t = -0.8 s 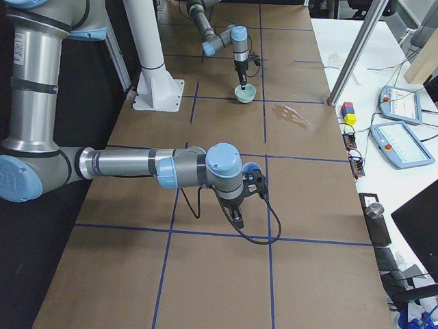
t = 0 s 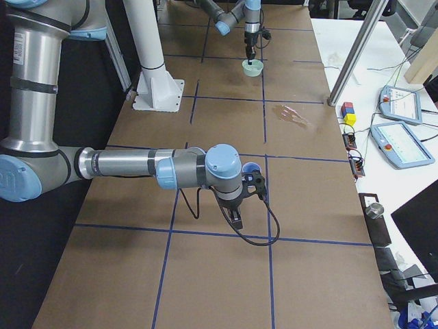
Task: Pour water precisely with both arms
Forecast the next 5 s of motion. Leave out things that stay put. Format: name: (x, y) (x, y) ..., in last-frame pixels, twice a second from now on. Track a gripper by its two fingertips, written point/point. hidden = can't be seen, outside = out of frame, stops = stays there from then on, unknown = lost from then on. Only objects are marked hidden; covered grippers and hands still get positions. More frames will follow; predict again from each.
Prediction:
pale green bowl: (253, 68) (251, 51) (248, 35) (247, 24) (247, 28) (246, 32) (245, 36) stops
robot's left gripper: (250, 68)/(250, 69) (253, 44)/(253, 45) (252, 26)/(252, 26) (248, 24)/(248, 24) (248, 26)/(248, 26) (247, 33)/(247, 33) (246, 36)/(246, 36) (245, 36)/(245, 38) (247, 34)/(246, 37) (251, 22)/(250, 27) (253, 3)/(250, 9)

